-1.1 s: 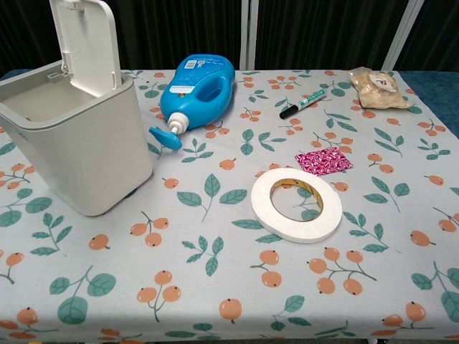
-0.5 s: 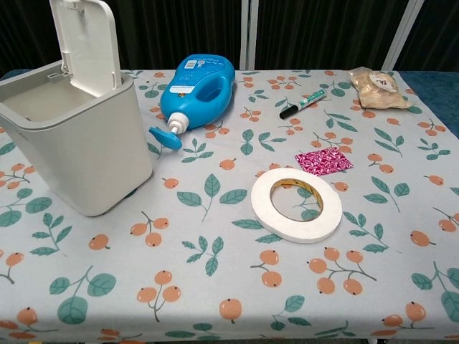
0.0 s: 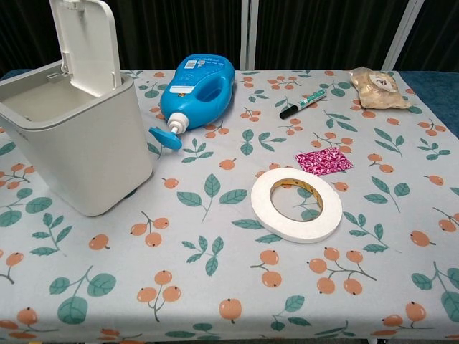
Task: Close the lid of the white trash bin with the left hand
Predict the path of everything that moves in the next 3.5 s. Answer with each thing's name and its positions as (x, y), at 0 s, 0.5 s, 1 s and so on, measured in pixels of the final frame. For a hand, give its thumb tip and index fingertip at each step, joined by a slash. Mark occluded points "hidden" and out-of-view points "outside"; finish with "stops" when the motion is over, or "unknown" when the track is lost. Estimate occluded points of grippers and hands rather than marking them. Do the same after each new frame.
white trash bin lid: (87, 43) (87, 43) (87, 43) (79, 43) (52, 57) (54, 78) (57, 91) (60, 94)
left robot hand: outside outside (50, 17)/(82, 0) (49, 34)/(77, 7) (16, 62)/(47, 49) (13, 88)/(46, 75) (9, 105)/(41, 94) (16, 118)/(47, 102)

